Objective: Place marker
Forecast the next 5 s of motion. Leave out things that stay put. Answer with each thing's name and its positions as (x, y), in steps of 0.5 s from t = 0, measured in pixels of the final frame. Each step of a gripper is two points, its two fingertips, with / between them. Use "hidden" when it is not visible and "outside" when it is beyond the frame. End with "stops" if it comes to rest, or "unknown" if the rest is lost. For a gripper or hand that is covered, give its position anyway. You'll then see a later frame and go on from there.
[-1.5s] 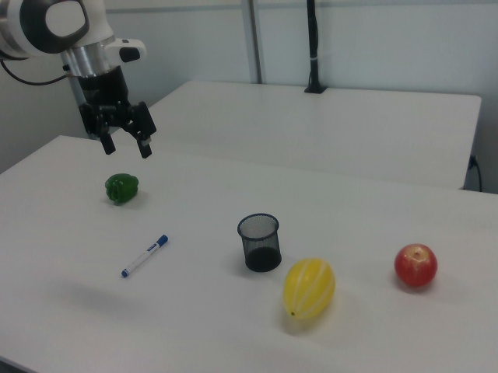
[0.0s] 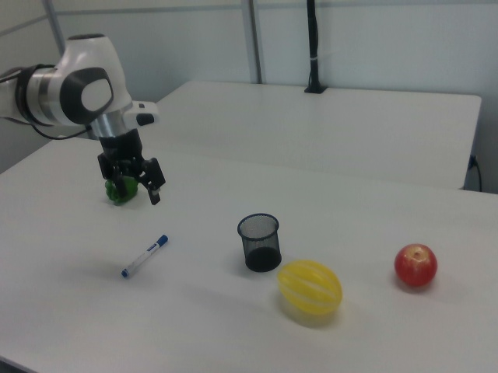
blue and white marker: (145, 256) (145, 256) (145, 256) (146, 257) (147, 257) (150, 259) (145, 240) (140, 220) (136, 198) (139, 179) (187, 179)
gripper: (156, 203)/(127, 197) (162, 230)/(136, 223) (170, 245)/(145, 240) (172, 251)/(150, 246) (168, 252)/(157, 249) (165, 251)/(160, 250) (161, 245)/(156, 244) (155, 209)/(150, 208) (133, 173)/(128, 172) (158, 173)/(153, 172) (205, 171)/(200, 170)

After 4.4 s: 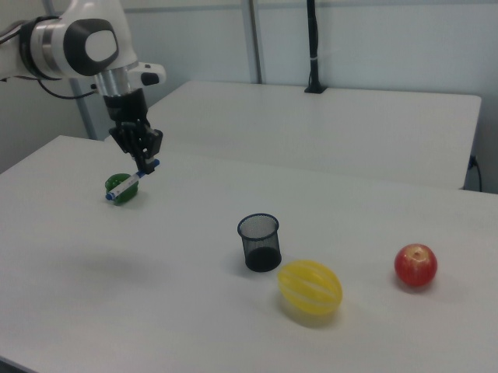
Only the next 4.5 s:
blue and white marker: (133, 180) (181, 179) (221, 174) (238, 182) (249, 194) (261, 205) (263, 210) (262, 227) (262, 235) (262, 235)
gripper: (152, 173)/(147, 172) (200, 173)/(194, 171) (240, 162)/(234, 160) (261, 163)/(256, 162) (270, 176)/(264, 175) (275, 185)/(270, 184) (276, 192)/(270, 190) (281, 193)/(265, 190) (279, 189)/(250, 184) (222, 176)/(193, 174)

